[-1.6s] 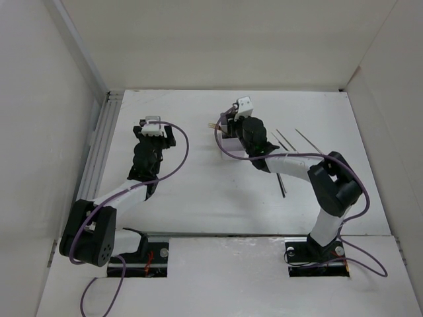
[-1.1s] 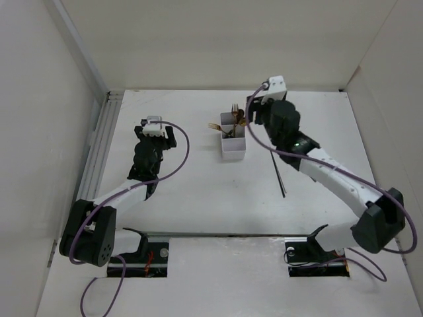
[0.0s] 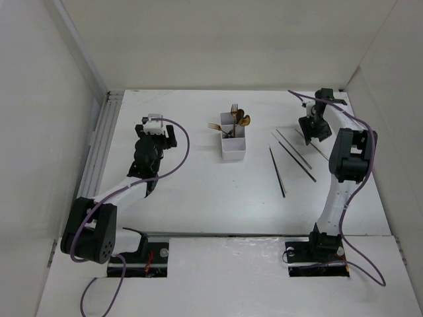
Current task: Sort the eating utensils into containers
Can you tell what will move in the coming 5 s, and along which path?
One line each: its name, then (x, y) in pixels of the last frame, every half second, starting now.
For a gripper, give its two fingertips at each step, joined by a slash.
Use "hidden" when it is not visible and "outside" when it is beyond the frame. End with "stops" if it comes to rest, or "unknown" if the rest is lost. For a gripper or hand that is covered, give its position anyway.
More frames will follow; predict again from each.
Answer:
silver chopstick: (312, 145) (315, 145) (317, 138) (283, 104) (234, 114) (228, 124) (231, 126) (239, 136) (247, 148) stops
robot's left gripper: (153, 126)/(172, 127) (153, 127)/(172, 127) (154, 127)/(172, 127) (165, 122)/(183, 127) (170, 122)/(188, 128) (169, 123)/(187, 129) (169, 124)/(187, 129) (169, 124)/(187, 129) (168, 123)/(186, 129) (168, 124)/(187, 130) (167, 126)/(186, 132)
robot's right gripper: (308, 144)/(320, 141) (314, 148)/(314, 148) (317, 134)/(317, 134) (283, 102)/(283, 102) (229, 120)/(229, 120) (229, 123)/(229, 123) (231, 127)/(231, 127) (233, 133)/(237, 131) (236, 131)/(243, 128) (290, 101)/(301, 100) (289, 149)/(296, 148)

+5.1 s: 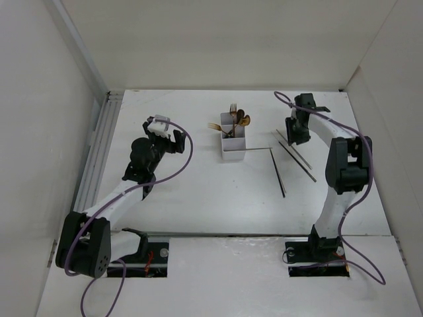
silver chopstick: (294, 149) (295, 149) (297, 146) (308, 129) (295, 113) (254, 110) (236, 121) (238, 129) (248, 147) stops
black chopstick: (297, 161) (297, 161) (294, 163) (289, 166) (286, 168) stops
robot's left gripper: (167, 127)/(185, 132) (166, 127)/(184, 132) (164, 126)/(183, 131) (164, 126)/(183, 131) (164, 127)/(183, 131) (172, 130)/(192, 136) (171, 131)/(191, 137) stops
robot's right gripper: (290, 145)/(296, 145) (291, 147)/(296, 146) (295, 145)/(295, 145) (304, 133)/(304, 133) (311, 110)/(311, 110) (240, 116)/(240, 116) (235, 116)/(235, 116) (239, 122)/(239, 122) (238, 113)/(254, 111) (294, 118)/(299, 119) (287, 149)/(290, 149)

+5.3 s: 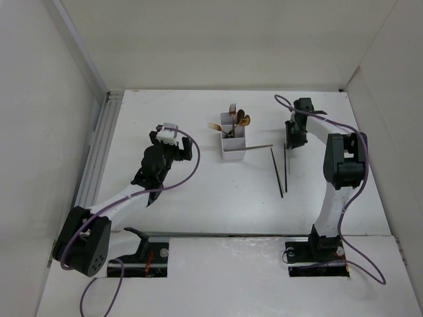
white chopstick: (288, 151) (291, 154) (295, 117) (248, 122) (251, 131) (253, 130) (249, 123) (254, 127) (252, 125) stops
copper fork: (233, 122) (233, 122) (233, 122) (233, 122) (233, 122) (232, 122) (228, 123) (220, 129) stops
robot's right gripper: (288, 148)/(292, 148) (292, 147)/(292, 147) (297, 106)/(297, 106) (245, 113)/(245, 113) (245, 109)/(245, 109) (245, 113)/(256, 114) (244, 122)/(256, 125) (247, 122)/(260, 124) (247, 127)/(252, 128) (251, 125)/(255, 126) (253, 121)/(256, 122)

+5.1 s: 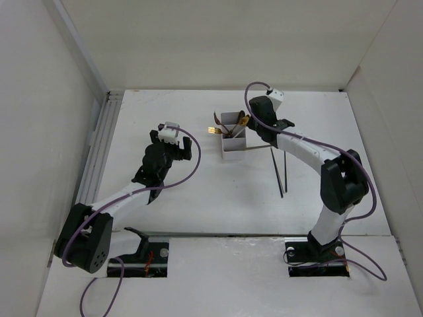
white chopstick: (250, 122) (251, 122) (251, 122) (250, 121) (250, 120) (253, 124) (255, 129) (255, 133) (257, 138) (257, 144) (256, 145)
robot's right gripper: (252, 119)/(255, 121) (253, 121)/(255, 122) (256, 114)/(257, 115) (255, 115)/(255, 115) (260, 105)/(260, 105) (267, 102)/(267, 102) (259, 119)/(259, 119) (252, 121)/(259, 123) (259, 122)/(269, 126) (267, 130)/(277, 135) (304, 97)/(326, 104)

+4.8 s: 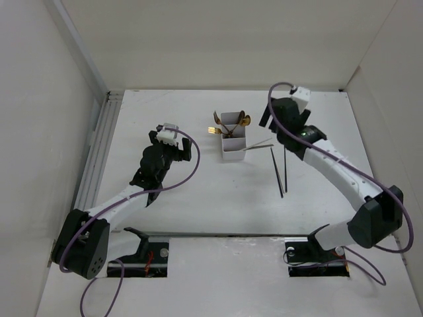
black chopstick: (286, 168) (286, 168) (286, 168) (287, 167) (300, 137) (297, 107) (261, 115) (248, 125) (250, 143) (249, 147) (249, 147)
robot's right gripper: (269, 117)/(290, 124) (295, 132)/(307, 135) (282, 161)/(292, 163) (288, 160)/(288, 160) (316, 130)/(316, 130) (296, 96)/(296, 96) (263, 110)/(263, 110) (252, 120)/(252, 120) (247, 126)/(253, 129) (238, 90)/(255, 91) (294, 143)/(299, 144)

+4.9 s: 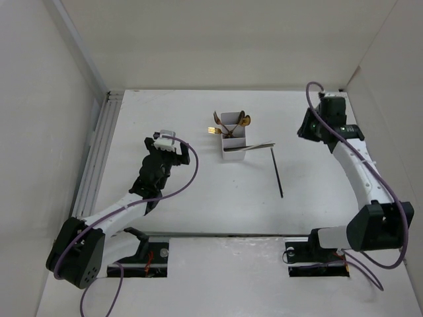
white chopstick: (277, 168) (277, 168) (278, 167) (278, 166) (278, 166) (278, 166) (278, 166) (278, 165) (281, 162) (306, 143) (300, 123)
robot's right gripper: (298, 132)/(303, 133) (278, 170)/(281, 171) (278, 168)/(279, 168) (278, 167)/(279, 167) (282, 164)/(285, 164) (280, 166)/(283, 166) (279, 166)/(282, 166) (278, 167)/(281, 168) (283, 162)/(283, 162) (303, 149)/(303, 149) (315, 120)/(315, 120)

